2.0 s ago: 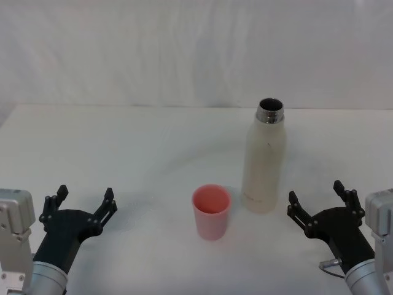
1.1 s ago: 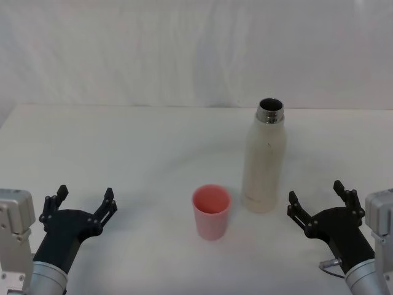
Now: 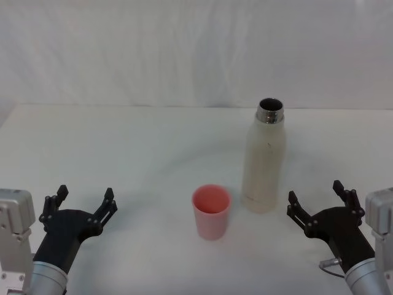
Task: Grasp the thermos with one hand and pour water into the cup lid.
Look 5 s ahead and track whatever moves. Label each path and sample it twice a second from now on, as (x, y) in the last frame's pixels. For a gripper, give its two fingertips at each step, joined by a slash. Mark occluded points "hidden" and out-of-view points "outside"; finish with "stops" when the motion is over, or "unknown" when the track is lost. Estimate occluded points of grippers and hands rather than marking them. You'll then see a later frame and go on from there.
robot's right gripper: (293, 194)/(336, 185) (286, 191)/(327, 182) (277, 191)/(315, 178) (269, 182)/(306, 168) (262, 180)/(297, 165) (253, 178)/(288, 164) (252, 175)/(286, 161) (250, 173)/(284, 160) (248, 170)/(283, 157) (246, 168)/(280, 155) (246, 165)/(280, 153)

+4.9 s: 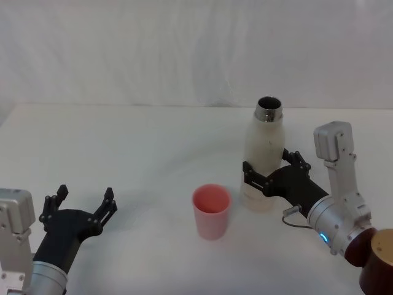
cream thermos bottle: (263, 157) (264, 155) (264, 155) (264, 156) (267, 156) (282, 148) (291, 146) (287, 154) (279, 161) (276, 163) (275, 167)
robot's right gripper: (246, 166)/(280, 153) (246, 164)/(280, 152) (246, 165)/(280, 153) (246, 164)/(279, 153) (248, 163)/(281, 152) (264, 158)/(299, 144) (277, 164)/(310, 140) (276, 173)/(305, 143) (271, 181)/(294, 148) (269, 183)/(288, 148) (268, 186)/(284, 151)

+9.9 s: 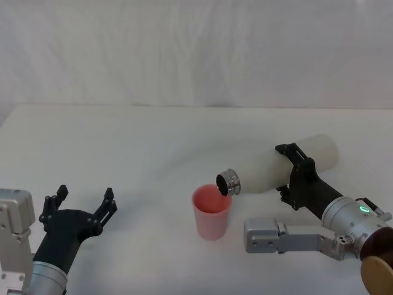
cream thermos bottle: (280, 165) (279, 165) (278, 165) (278, 165) (277, 165) (277, 164) (278, 160) (282, 153) (284, 148) (281, 148) (277, 149)
robot's right gripper: (275, 185)/(279, 151) (274, 185)/(278, 150) (274, 184)/(277, 150) (273, 184)/(276, 149) (273, 185)/(276, 150) (273, 185)/(276, 150) (270, 176)/(283, 141) (274, 167)/(298, 134) (278, 167)/(309, 140) (279, 162)/(314, 142) (266, 162)/(300, 146)

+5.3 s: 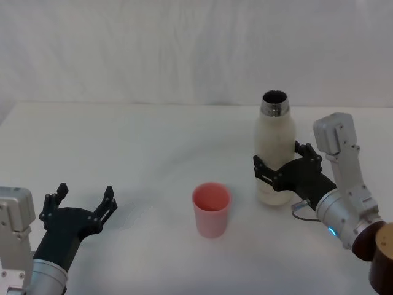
cream thermos bottle: (275, 149) (265, 154) (262, 156) (263, 158) (264, 161) (264, 161) (264, 162) (264, 162) (265, 163) stops
robot's right gripper: (257, 161)/(291, 148) (246, 163)/(280, 151) (245, 163)/(279, 152) (245, 165)/(278, 154) (246, 168)/(280, 157) (247, 168)/(280, 158) (246, 169)/(281, 158) (245, 169)/(280, 158) (251, 173)/(286, 161) (266, 176)/(302, 165) (268, 188)/(305, 175)

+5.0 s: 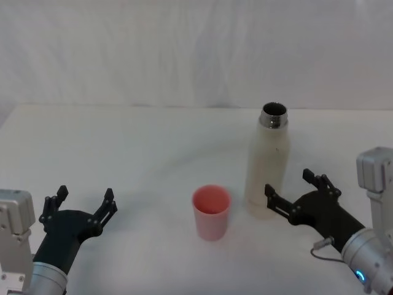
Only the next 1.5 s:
robot's right gripper: (268, 188)/(305, 175) (252, 206)/(288, 189) (241, 214)/(276, 197) (241, 213)/(276, 197)

